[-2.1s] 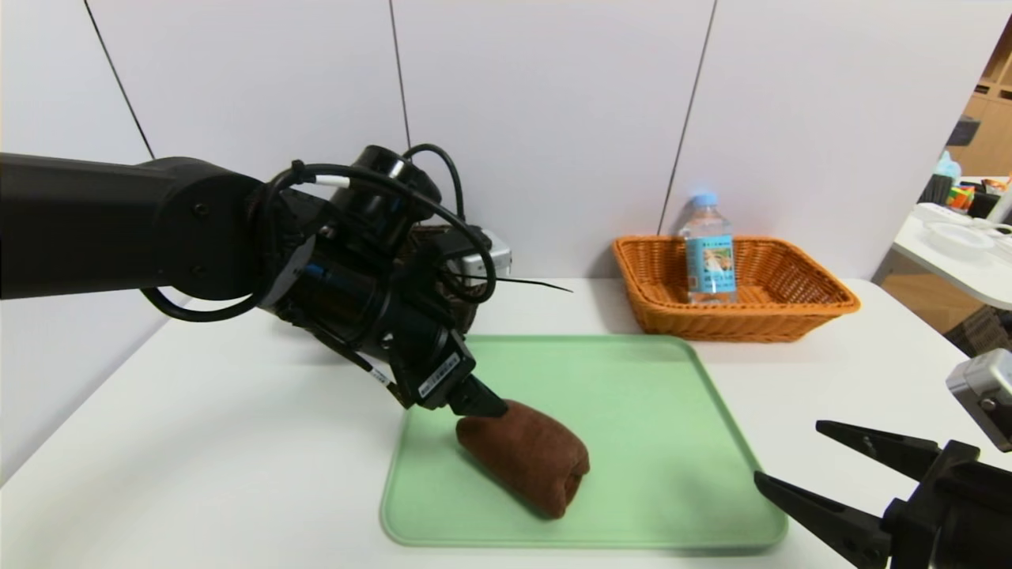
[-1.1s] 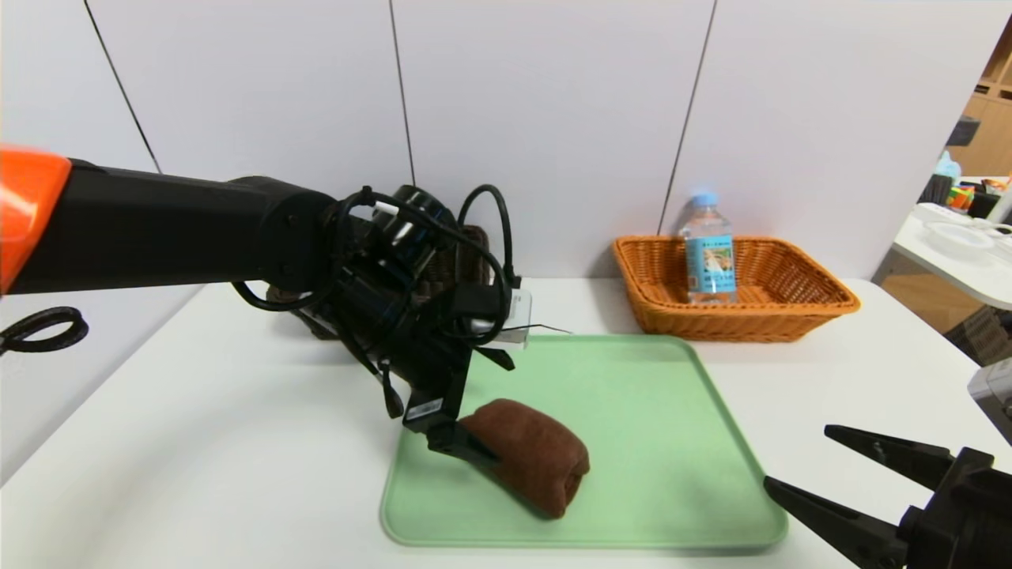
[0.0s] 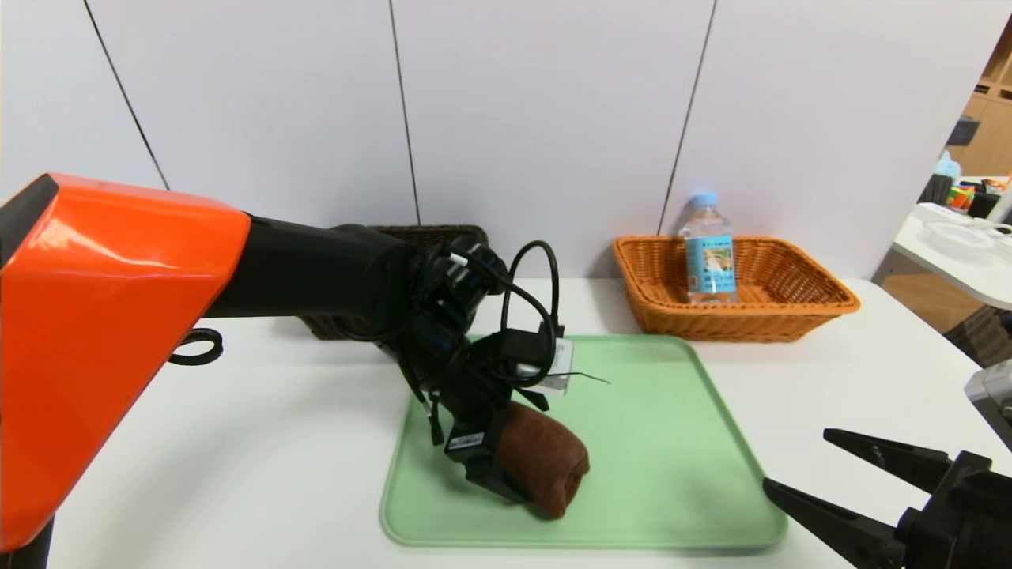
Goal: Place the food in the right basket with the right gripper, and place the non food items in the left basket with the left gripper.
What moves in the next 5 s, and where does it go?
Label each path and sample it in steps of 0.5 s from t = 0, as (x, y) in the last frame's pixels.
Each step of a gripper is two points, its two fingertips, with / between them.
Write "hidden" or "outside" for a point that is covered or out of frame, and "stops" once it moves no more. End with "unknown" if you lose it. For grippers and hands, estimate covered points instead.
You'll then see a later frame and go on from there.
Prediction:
rolled brown towel: (523, 455) (528, 454) (524, 436) (490, 371) (439, 292) (385, 224) (355, 234) (355, 245) (394, 252) (431, 258) (441, 263)
robot's left gripper: (542, 409)/(528, 494) (539, 427)/(531, 479) (533, 424)/(529, 448) (496, 357)/(496, 380) (445, 274)/(452, 288) (388, 212)/(401, 217) (358, 230)/(373, 233) (356, 241)/(371, 243) (404, 229)/(419, 231) (437, 247)/(452, 250) (448, 254)/(461, 257)

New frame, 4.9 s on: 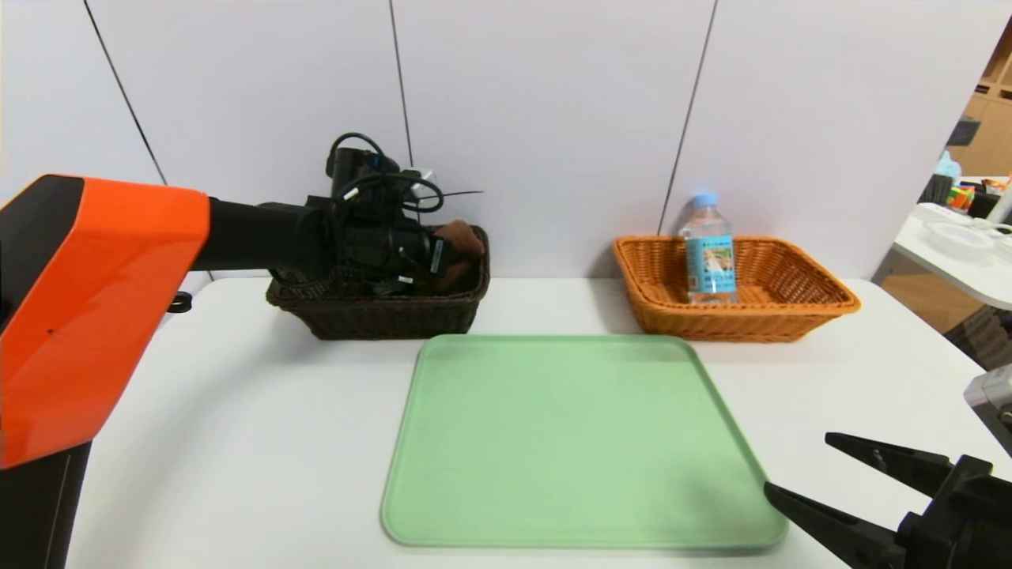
robot's left gripper: (447, 253)/(461, 256) (448, 256)/(462, 259) (441, 263)/(465, 269) (433, 254)/(472, 263) (412, 227)/(461, 237) (364, 204)/(419, 213) (259, 250)/(326, 256) (174, 318)/(256, 325) (117, 359)/(212, 366) (54, 400)/(162, 409) (2, 453)/(119, 471)
robot's right gripper: (778, 477)/(840, 431) (778, 475)/(840, 430) (778, 475)/(840, 429) (779, 474)/(842, 428) (786, 474)/(847, 428) (795, 479)/(856, 431) (826, 491)/(885, 436) (896, 531)/(953, 466) (988, 501)/outside outside outside

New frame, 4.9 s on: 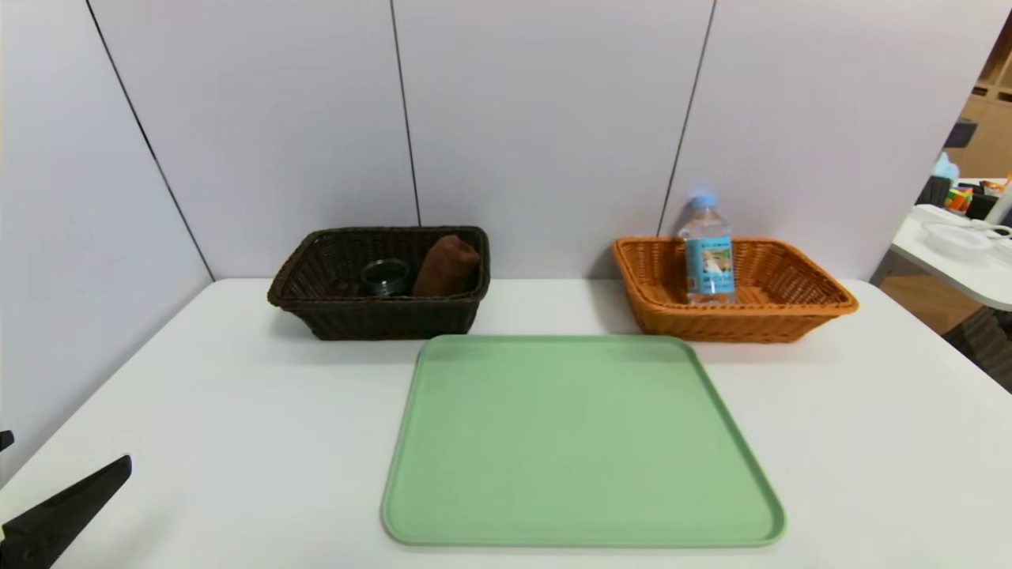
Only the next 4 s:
robot's left gripper: (8, 444)/(123, 460) outside/(103, 548) outside outside outside outside stops

